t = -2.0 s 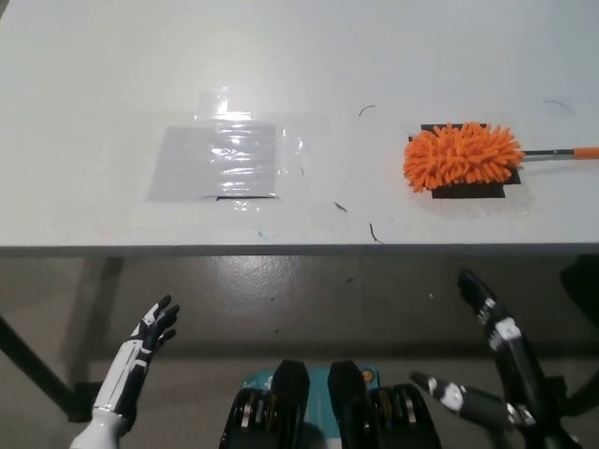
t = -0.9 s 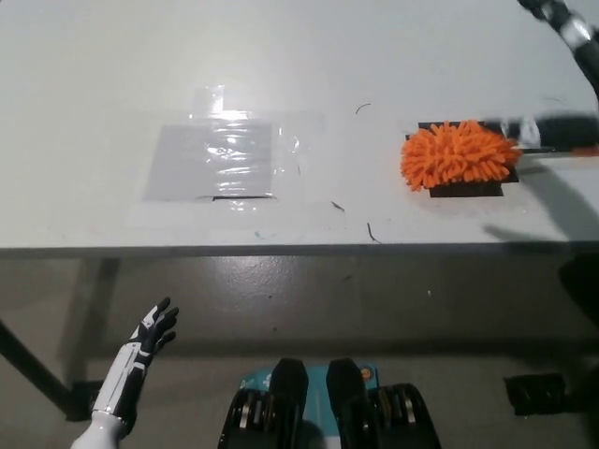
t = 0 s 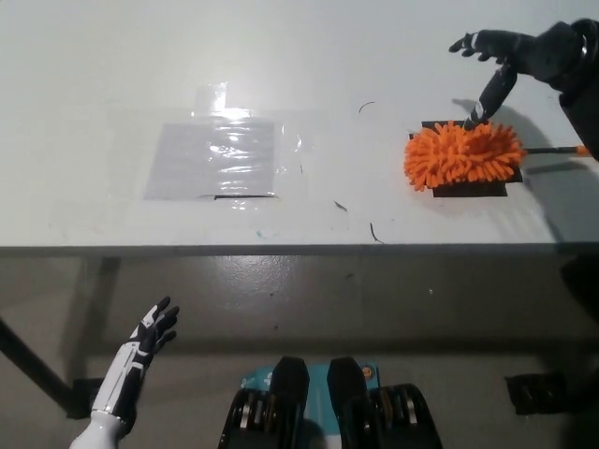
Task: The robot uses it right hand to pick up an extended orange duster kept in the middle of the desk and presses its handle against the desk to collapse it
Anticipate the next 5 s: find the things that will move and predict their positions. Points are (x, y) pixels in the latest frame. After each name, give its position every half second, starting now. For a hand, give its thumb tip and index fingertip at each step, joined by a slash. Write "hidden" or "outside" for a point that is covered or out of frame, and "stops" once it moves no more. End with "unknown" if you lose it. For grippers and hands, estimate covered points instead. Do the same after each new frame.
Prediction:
orange duster with telescopic handle: (496, 155) (496, 155) (496, 155) (496, 155) (496, 155) (496, 155) (492, 178) (490, 178) (501, 141) (516, 56) (529, 0)
left hand: (175, 319)/(168, 297) (173, 316)/(166, 295) (171, 305)/(164, 283) (171, 305)/(162, 284) (170, 306)/(160, 284) (166, 305)/(156, 283) (166, 305)/(156, 283) (168, 303)/(157, 282) (168, 303)/(157, 282) (167, 305)/(157, 284) (164, 316)/(153, 295)
right hand: (465, 128)/(449, 50) (480, 135)/(456, 60) (463, 143)/(433, 71) (454, 160)/(425, 88) (452, 200)/(426, 130) (449, 202)/(440, 140) (451, 183)/(449, 148) (455, 150)/(462, 117) (465, 109)/(477, 79) (477, 26)/(496, 0) outside

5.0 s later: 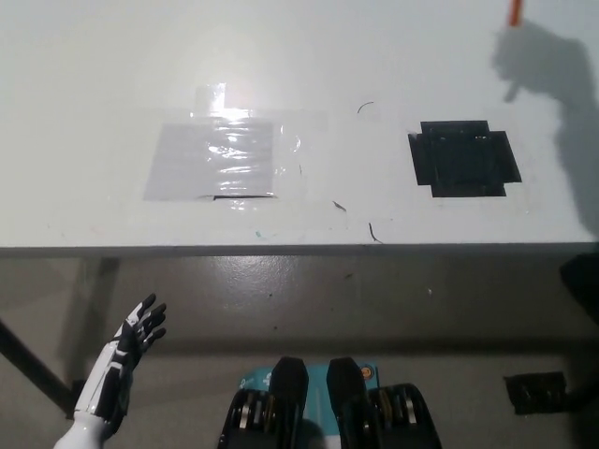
orange duster with telescopic handle: (529, 0) (448, 2) (487, 39) (491, 39) (498, 30) (502, 19) (492, 64) (459, 105) (443, 107) (437, 107) (437, 107)
left hand: (164, 316)/(153, 295) (160, 329)/(151, 308) (160, 327)/(151, 306) (160, 327)/(151, 306) (160, 329)/(151, 308) (159, 329)/(151, 308) (162, 341)/(152, 319) (165, 340)/(153, 316) (163, 340)/(149, 315) (164, 340)/(149, 314) (155, 333)/(142, 308)
right hand: outside outside (487, 0)/(519, 0) (484, 0)/(519, 0) (496, 0)/(531, 0) (504, 0)/(538, 0) (481, 2)/(524, 0) (436, 78)/(492, 41) (416, 86)/(472, 41) (411, 93)/(464, 45) (411, 97)/(460, 51)

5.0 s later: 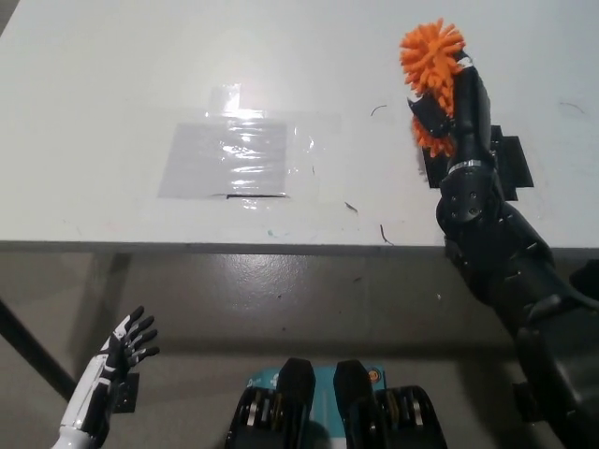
orange duster with telescopic handle: (437, 107) (501, 13) (491, 4) (447, 62) (432, 133) (445, 156) stops
left hand: (155, 333)/(142, 308) (154, 333)/(139, 307) (156, 335)/(139, 307) (156, 341)/(138, 313) (155, 347)/(137, 315) (157, 348)/(137, 315) (156, 347)/(138, 315) (148, 339)/(138, 316) (148, 342)/(140, 321) (153, 346)/(144, 324) (168, 327)/(161, 306)
right hand: (411, 97)/(460, 51) (470, 0)/(510, 0) (445, 0)/(447, 0) (407, 76)/(394, 44) (397, 155)/(385, 100) (395, 149)/(387, 90) (367, 53)/(385, 0) (404, 9)/(427, 0) (414, 132)/(434, 50) (431, 250)/(457, 142) (435, 327)/(477, 205)

